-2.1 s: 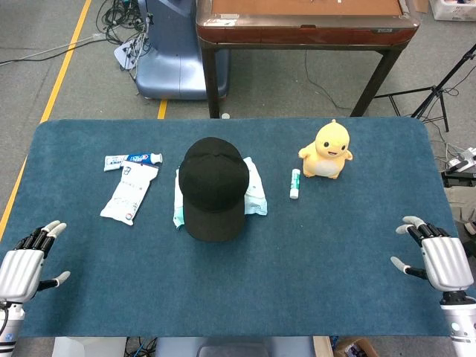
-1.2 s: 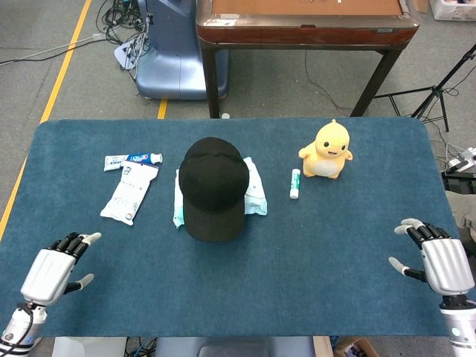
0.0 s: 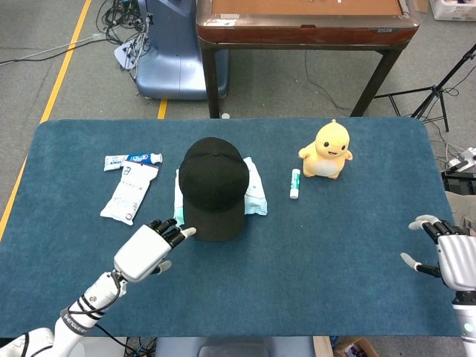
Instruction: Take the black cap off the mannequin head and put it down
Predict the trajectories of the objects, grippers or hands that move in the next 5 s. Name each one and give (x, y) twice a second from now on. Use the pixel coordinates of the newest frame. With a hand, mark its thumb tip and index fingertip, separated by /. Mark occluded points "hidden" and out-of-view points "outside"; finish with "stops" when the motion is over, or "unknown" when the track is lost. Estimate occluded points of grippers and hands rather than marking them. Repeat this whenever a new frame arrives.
black baseball cap: (213, 189) (213, 189) (213, 189) (213, 189) (213, 188) (213, 187) (211, 185) (210, 180) (210, 179) stops
left robot hand: (171, 263)/(196, 230) (190, 258)/(215, 225) (197, 252)/(222, 219) (203, 249)/(226, 216) (206, 243)/(224, 212) (206, 239)/(222, 209) (207, 238)/(220, 209) (206, 230)/(217, 210) (204, 227)/(214, 211) (203, 226)/(208, 214) (201, 224)/(205, 214)

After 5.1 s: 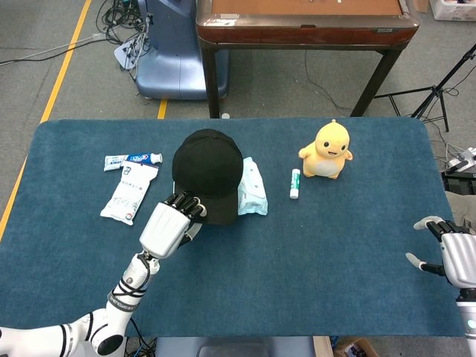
black baseball cap: (207, 176) (207, 178) (206, 179) (207, 176) (208, 172) (210, 167) (211, 163) (212, 157) (213, 151) stops
left robot hand: (201, 224)/(204, 214) (187, 218)/(191, 210) (182, 209)/(185, 203) (186, 202)/(189, 196) (188, 192)/(193, 187) (186, 179)/(191, 175) (187, 171)/(192, 167) (185, 162)/(190, 158) (183, 148)/(187, 145) (187, 140)/(191, 137) (183, 136)/(187, 132)

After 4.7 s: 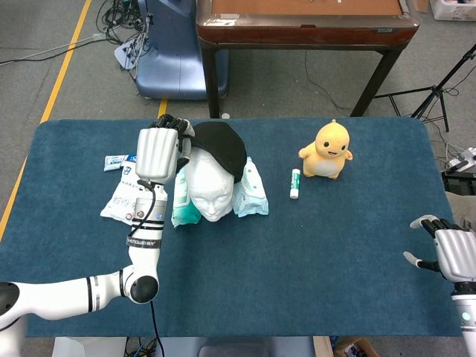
black baseball cap: (215, 150) (209, 147) (197, 143) (177, 143) (134, 156) (120, 163) (107, 177) (83, 202) (81, 203) (82, 187) (76, 199)
left robot hand: (187, 138)/(192, 135) (177, 134)/(182, 130) (158, 129)/(161, 124) (137, 124)/(139, 119) (110, 122)/(115, 117) (98, 131)/(104, 127) (81, 149)/(87, 144) (59, 177)/(66, 173) (56, 178)/(63, 173) (51, 169)/(60, 163) (38, 193)/(46, 187)
right robot hand: (404, 253)/(411, 226) (404, 252)/(410, 225) (402, 253)/(408, 226) (401, 253)/(407, 226) (399, 254)/(404, 227) (396, 254)/(401, 227) (394, 254)/(398, 228) (390, 254)/(394, 228) stops

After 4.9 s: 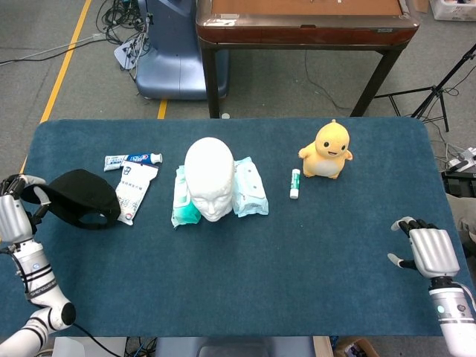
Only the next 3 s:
black baseball cap: (75, 198) (78, 205) (79, 217) (80, 229) (80, 237) (81, 263) (79, 268)
left robot hand: (37, 188)/(45, 182) (40, 215)/(48, 208) (42, 235)/(50, 229) (40, 253)/(48, 245) (46, 271)/(47, 249) (51, 291)/(48, 248) (50, 283)/(48, 243)

